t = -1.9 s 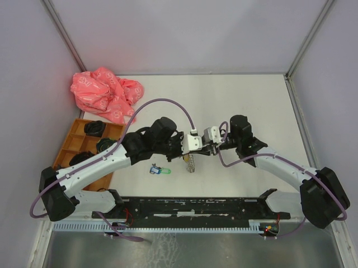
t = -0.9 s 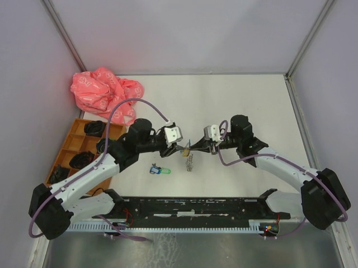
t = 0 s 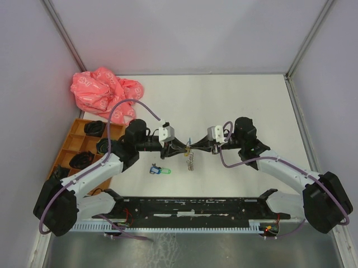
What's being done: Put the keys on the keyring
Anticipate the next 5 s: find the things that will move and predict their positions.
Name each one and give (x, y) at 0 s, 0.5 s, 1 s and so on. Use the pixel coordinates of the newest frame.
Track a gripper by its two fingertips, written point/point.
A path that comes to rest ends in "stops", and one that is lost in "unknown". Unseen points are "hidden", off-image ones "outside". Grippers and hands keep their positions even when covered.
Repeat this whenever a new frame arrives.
large metal keyring with blue handle: (190, 156) (196, 157) (194, 154) (192, 153) (191, 154) (189, 155) (193, 155) (199, 155) (194, 155) stops

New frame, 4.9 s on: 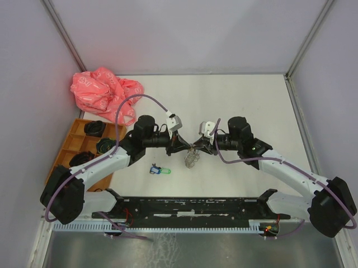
robot's left gripper: (191, 147)/(191, 147) (192, 146)/(192, 146) (192, 145)/(192, 145) (191, 144)/(191, 144) (192, 142)/(192, 142) (190, 145)/(190, 145) (184, 141)/(188, 148) (187, 142)/(188, 149) (189, 143)/(190, 150) (192, 146)/(191, 149) (191, 148)/(191, 148)
robot's right gripper: (193, 147)/(194, 144) (194, 148)/(194, 146) (195, 145)/(195, 145) (194, 143)/(194, 143) (190, 141)/(190, 141) (194, 141)/(194, 141) (193, 140)/(193, 140) (192, 142)/(192, 142) (191, 145)/(191, 145) stops

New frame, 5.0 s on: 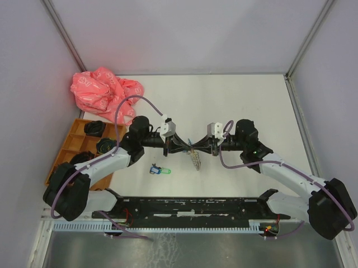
key with yellow tag: (192, 151) (192, 153) (191, 152) (192, 151) (192, 151) (193, 149) (193, 146) (193, 144) (189, 149) (190, 146) (190, 146)
robot's left gripper: (191, 148)/(191, 148) (189, 150)/(189, 150) (189, 149)/(189, 149) (189, 148)/(189, 148) (191, 148)/(191, 148) (191, 148)/(191, 148) (189, 146)/(189, 146) (177, 143)/(181, 149) (182, 140)/(185, 149) (182, 140)/(186, 151) (182, 139)/(187, 147)
robot's right gripper: (191, 146)/(191, 146) (193, 149)/(193, 148) (193, 151)/(193, 149) (193, 149)/(193, 149) (194, 148)/(194, 148) (192, 146)/(192, 146) (192, 144)/(192, 144) (193, 138)/(193, 138) (192, 145)/(192, 145) (192, 141)/(192, 141) (193, 140)/(193, 140)

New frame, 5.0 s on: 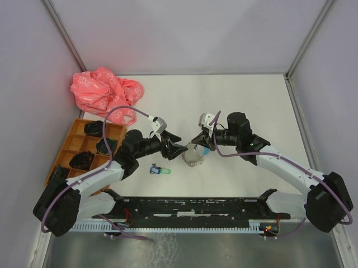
key with yellow tag: (190, 146) (188, 145) (187, 145) (185, 144) (184, 142) (183, 142) (183, 142) (182, 142) hidden hidden hidden
robot's left gripper: (182, 139)/(187, 148) (183, 147)/(188, 156) (185, 151)/(186, 155) (184, 153)/(184, 153) (184, 151)/(184, 151) stops
robot's right gripper: (193, 140)/(193, 140) (190, 139)/(190, 139) (187, 139)/(187, 139) (186, 140)/(187, 137) (188, 136)/(190, 133) (186, 140)/(188, 139) (184, 139)/(186, 139) (186, 143)/(188, 142) (189, 148)/(190, 143) (185, 146)/(185, 143) (184, 145)/(184, 142)

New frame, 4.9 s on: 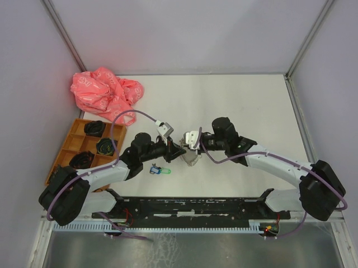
robot's left gripper: (185, 150)/(185, 150) (185, 150)/(185, 150) (184, 150)/(184, 150) (179, 142)/(184, 148) (175, 139)/(182, 150) (180, 135)/(185, 148) (185, 138)/(188, 146) (186, 139)/(189, 147) (187, 142)/(187, 142) stops
robot's right gripper: (184, 145)/(184, 142) (184, 143)/(184, 143) (186, 141)/(186, 141) (188, 137)/(188, 137) (188, 137)/(188, 137) (188, 138)/(188, 138) (187, 139)/(187, 139) (185, 140)/(185, 140) (184, 140)/(184, 140) (190, 141)/(192, 137) (189, 148)/(190, 144)

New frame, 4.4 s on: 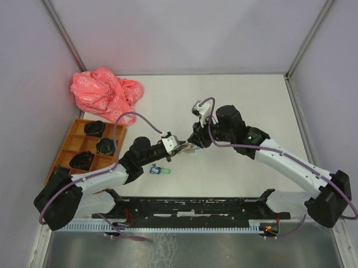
large metal keyring with blue handle: (189, 148) (189, 150) (190, 152) (190, 154) (191, 154) (190, 153) (191, 152) (192, 152) (193, 153) (193, 154) (193, 156)
robot's left gripper: (187, 144)/(187, 144) (188, 145)/(188, 145) (188, 145)/(188, 145) (188, 145)/(188, 145) (184, 141)/(188, 147) (181, 137)/(187, 149) (185, 140)/(190, 150) (187, 141)/(191, 149) (189, 143)/(191, 147) (190, 145)/(190, 145) (190, 146)/(190, 146)
robot's right gripper: (188, 140)/(191, 136) (190, 150)/(191, 145) (187, 146)/(188, 143) (187, 145)/(187, 145) (189, 143)/(189, 143) (191, 139)/(191, 139) (191, 141)/(191, 141) (190, 142)/(190, 142) (189, 143)/(189, 143) (188, 143)/(188, 143) (192, 143)/(194, 140)

